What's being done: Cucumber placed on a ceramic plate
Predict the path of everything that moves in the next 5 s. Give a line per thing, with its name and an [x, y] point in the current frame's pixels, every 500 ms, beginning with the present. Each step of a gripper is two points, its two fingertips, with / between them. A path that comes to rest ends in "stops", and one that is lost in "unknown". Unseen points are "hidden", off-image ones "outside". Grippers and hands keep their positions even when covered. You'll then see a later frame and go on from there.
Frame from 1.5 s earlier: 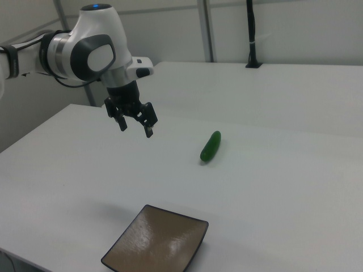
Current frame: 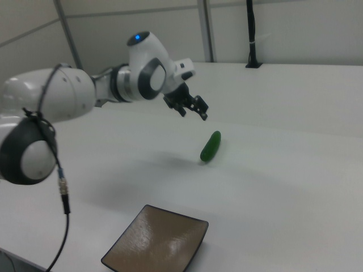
green cucumber: [211, 147] [215, 148] [220, 149] [212, 134] [190, 139] [165, 149] [162, 185] [159, 220] [159, 243] [159, 248] [159, 248]
gripper: [205, 119]/[186, 115] [226, 146]/[207, 148] [230, 149]/[221, 150] [226, 133]/[217, 133] [199, 136]/[191, 137] [177, 148]/[168, 149] [151, 178]/[142, 178] [171, 223]/[160, 222] [176, 223]/[153, 220] [175, 179]/[152, 171] [160, 123]/[138, 114]

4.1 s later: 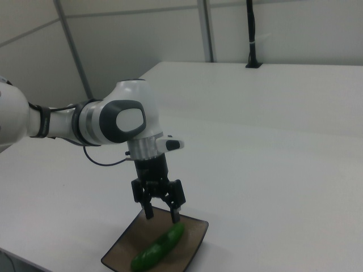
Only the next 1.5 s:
gripper: [177, 222]/[153, 219] [175, 160]/[152, 152] [153, 123]/[132, 114] [145, 134]/[123, 127]

